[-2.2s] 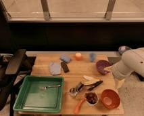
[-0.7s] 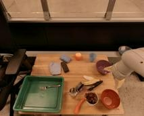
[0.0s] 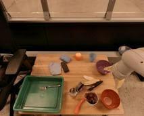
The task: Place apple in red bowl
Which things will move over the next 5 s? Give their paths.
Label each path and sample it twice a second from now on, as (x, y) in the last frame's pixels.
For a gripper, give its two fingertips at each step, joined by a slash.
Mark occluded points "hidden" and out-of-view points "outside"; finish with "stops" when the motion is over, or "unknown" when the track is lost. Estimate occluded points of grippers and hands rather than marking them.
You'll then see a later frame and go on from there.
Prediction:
robot's right gripper: (115, 87)/(105, 70) (107, 80)/(97, 64) (91, 72)/(81, 58) (91, 72)/(81, 58) (85, 69)/(76, 56) (81, 67)/(74, 56) (79, 64)/(73, 52) (80, 63)/(74, 52) (80, 62)/(75, 51) stops

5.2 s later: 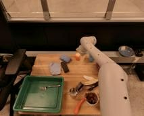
red-yellow apple: (78, 56) (78, 56) (78, 56) (79, 56) (84, 56) (91, 63) (95, 67) (97, 69) (104, 78) (111, 89) (111, 90)
robot's right gripper: (80, 62)/(77, 51) (80, 62)/(76, 52) (78, 61)/(76, 55) (78, 57)/(78, 56) (83, 56)/(83, 56) (91, 64)/(91, 64) (95, 68)/(95, 67) (95, 69)/(95, 68) (105, 78)/(104, 77) (111, 90)/(111, 89) (111, 97)/(110, 89)

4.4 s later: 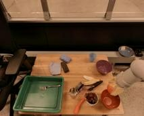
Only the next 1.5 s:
red-yellow apple: (111, 88) (111, 90) (111, 91) (110, 93)
robot's right gripper: (111, 88)/(110, 87) (111, 96)/(110, 90) (112, 101)/(109, 86) (112, 101)/(109, 86)

